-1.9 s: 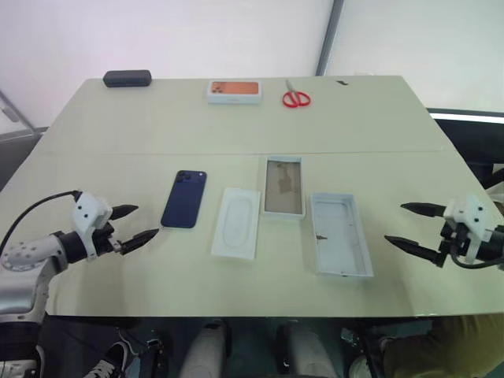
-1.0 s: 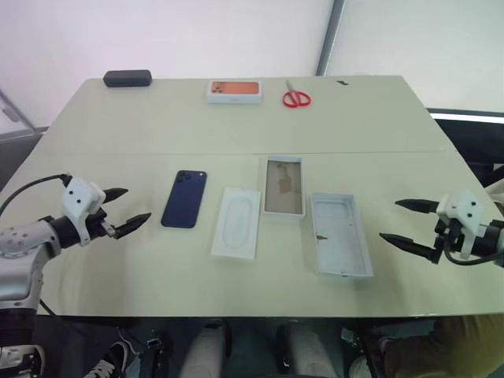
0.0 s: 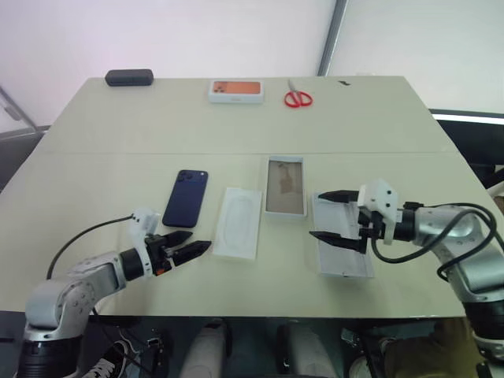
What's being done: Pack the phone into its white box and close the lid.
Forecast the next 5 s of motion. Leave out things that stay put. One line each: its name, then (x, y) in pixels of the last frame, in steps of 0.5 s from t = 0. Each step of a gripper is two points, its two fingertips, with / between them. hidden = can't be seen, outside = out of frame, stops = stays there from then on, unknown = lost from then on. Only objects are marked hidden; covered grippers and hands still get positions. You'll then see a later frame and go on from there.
white insert tray: (237, 223) (239, 224) (241, 225) (246, 220) (234, 188) (228, 175) (230, 174) (233, 173) (248, 191) (260, 205) (262, 208)
white box base: (283, 188) (283, 188) (283, 188) (283, 188) (283, 188) (280, 191) (268, 200) (257, 209) stops
white box lid with blue phone picture: (341, 235) (341, 235) (341, 235) (341, 235) (341, 235) (339, 235) (333, 235) stops
left gripper: (193, 233)/(212, 243) (210, 240)/(221, 244) (227, 246)/(231, 246) (231, 245)/(234, 244) (221, 214)/(223, 213) (216, 201)/(219, 201) (218, 201)/(221, 200) (220, 200)/(223, 199) (232, 216)/(234, 215) (239, 218)/(243, 218) (218, 192)/(228, 193)
right gripper: (317, 196)/(309, 232) (315, 191)/(304, 227) (312, 187)/(300, 222) (315, 178)/(302, 213) (296, 190)/(289, 224) (280, 205)/(277, 229) (266, 215)/(263, 242) (251, 224)/(250, 256) (301, 203)/(293, 234) (314, 199)/(304, 229) (303, 190)/(292, 218)

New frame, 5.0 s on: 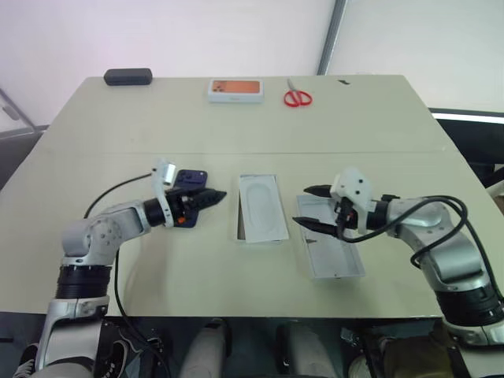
white insert tray: (262, 208) (263, 208) (258, 211) (256, 208) stops
left gripper: (218, 192)/(228, 193) (195, 192)/(213, 204) (196, 191)/(213, 201) (197, 189)/(215, 198) (198, 189)/(215, 198) (194, 188)/(213, 198) (165, 186)/(177, 189) (169, 194)/(180, 195) (173, 202)/(182, 201) (179, 205)/(187, 202) (187, 206)/(192, 205)
right gripper: (303, 190)/(292, 218) (261, 217)/(259, 219) (244, 224)/(243, 227) (247, 215)/(246, 218) (246, 198)/(246, 200) (250, 202)/(250, 205) (228, 185)/(227, 187) (216, 193)/(216, 196) (205, 201)/(204, 204) stops

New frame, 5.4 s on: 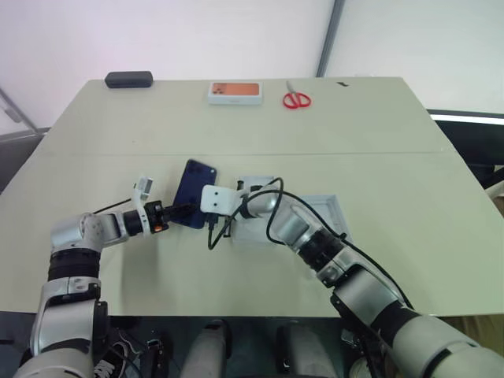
dark blue phone: (194, 194) (186, 192) (186, 183) (195, 186) (201, 185) (205, 183) (206, 183) (208, 183) (209, 181) (214, 182) (226, 193)
white insert tray: (254, 208) (252, 208) (250, 207) (251, 207) (251, 207) (251, 206) (251, 206) (252, 208) (238, 203) stops
white box base: (254, 210) (252, 210) (250, 210) (251, 209) (251, 209) (251, 209) (251, 209) (252, 210) (238, 205) stops
left gripper: (194, 208)/(197, 206) (189, 206)/(191, 204) (191, 198)/(194, 196) (200, 200)/(202, 199) (205, 201)/(207, 199) (209, 200)/(211, 198) (211, 199)/(213, 198) (212, 199)/(215, 198) (214, 197)/(216, 195) (217, 198)/(220, 196) (227, 204)/(230, 203)
right gripper: (207, 202)/(207, 206) (203, 181)/(197, 193) (230, 214)/(230, 241) (244, 231)/(244, 247) (245, 230)/(245, 250) (244, 226)/(244, 256) (247, 226)/(247, 258) (247, 231)/(247, 249) (230, 225)/(229, 240) (248, 207)/(245, 238) (267, 191)/(259, 222)

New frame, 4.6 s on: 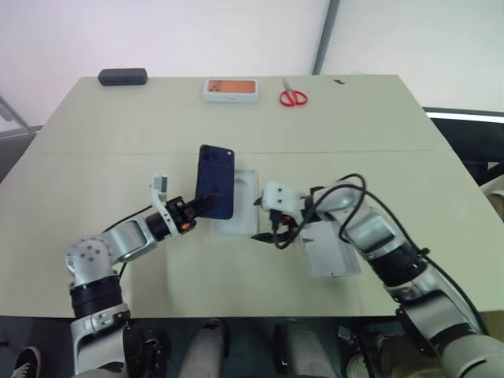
dark blue phone: (215, 182) (229, 196) (234, 199) (238, 201) (242, 204) (259, 214) (286, 219) (302, 221) stops
white box base: (235, 203) (239, 203) (239, 203) (239, 203) (242, 205) (260, 216) (287, 221) (303, 222) stops
white box lid with blue phone picture: (326, 235) (329, 235) (329, 235) (329, 235) (330, 237) (338, 238) (358, 242) (376, 246) (376, 244) (389, 244) (392, 243)
left gripper: (218, 198)/(220, 197) (229, 206)/(232, 204) (213, 199)/(217, 198) (197, 192)/(201, 191) (212, 202)/(214, 201) (236, 218)/(238, 217) (263, 221)/(265, 220) (277, 220)/(279, 219) (269, 218)/(270, 218) (253, 212)/(255, 213) (229, 198)/(243, 213)
right gripper: (254, 203)/(250, 238) (271, 188)/(261, 218) (269, 191)/(263, 211) (267, 194)/(264, 205) (265, 204)/(264, 209) (282, 218)/(281, 220) (309, 223)/(309, 226) (325, 228)/(324, 230) (323, 229)/(323, 231) (336, 227)/(335, 230) (359, 211)/(347, 232)

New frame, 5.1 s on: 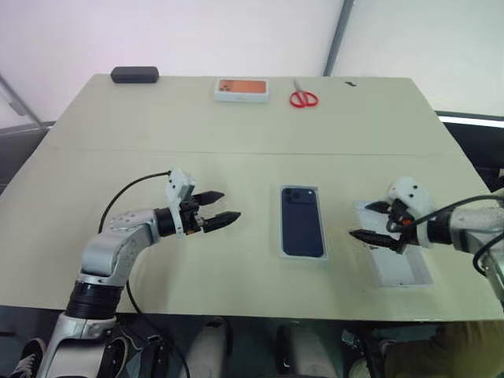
white box base: (302, 224) (302, 224) (302, 224) (302, 224) (298, 223) (296, 223) (293, 223) (292, 222) (294, 222) (296, 223) (299, 223)
white box lid with blue phone picture: (392, 243) (392, 243) (392, 243) (391, 243) (364, 210) (315, 181) (265, 188) (253, 204) (266, 215) (281, 222) (287, 224)
left gripper: (224, 195)/(241, 213) (226, 199)/(240, 223) (227, 204)/(239, 233) (229, 207)/(239, 240) (227, 203)/(239, 234) (219, 187)/(235, 213) (217, 178)/(230, 192) (234, 193)/(236, 194) (255, 208)/(257, 209) (269, 207)/(271, 208) (250, 218)/(251, 219)
right gripper: (364, 207)/(349, 232) (366, 221)/(347, 239) (367, 234)/(346, 246) (364, 247)/(352, 250) (344, 217)/(338, 219) (304, 187)/(301, 187) (259, 189)/(256, 188) (248, 198)/(246, 196) (273, 196)/(271, 195) (316, 182)/(314, 181) (312, 198)/(311, 199)

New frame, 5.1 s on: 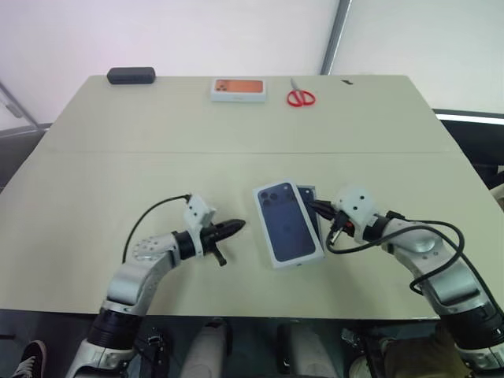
white box lid with blue phone picture: (287, 224) (292, 221) (303, 217) (303, 219) (302, 219) (300, 219) (296, 219) stops
left gripper: (244, 221)/(246, 222) (264, 216)/(265, 217) (276, 206)/(277, 207) (276, 209)/(277, 209) (274, 209)/(276, 210) (271, 208)/(272, 209) (267, 206)/(269, 206) (285, 192)/(287, 194) (286, 205)/(287, 206) (283, 190)/(283, 194) (276, 195)/(288, 207)
right gripper: (309, 202)/(308, 204) (313, 207)/(313, 209) (325, 207)/(324, 209) (324, 212)/(324, 213) (323, 213)/(322, 214) (323, 203)/(322, 204) (324, 191)/(323, 192) (287, 225)/(286, 228) (294, 222)/(293, 224) (303, 198)/(302, 201) (307, 202)/(296, 220)

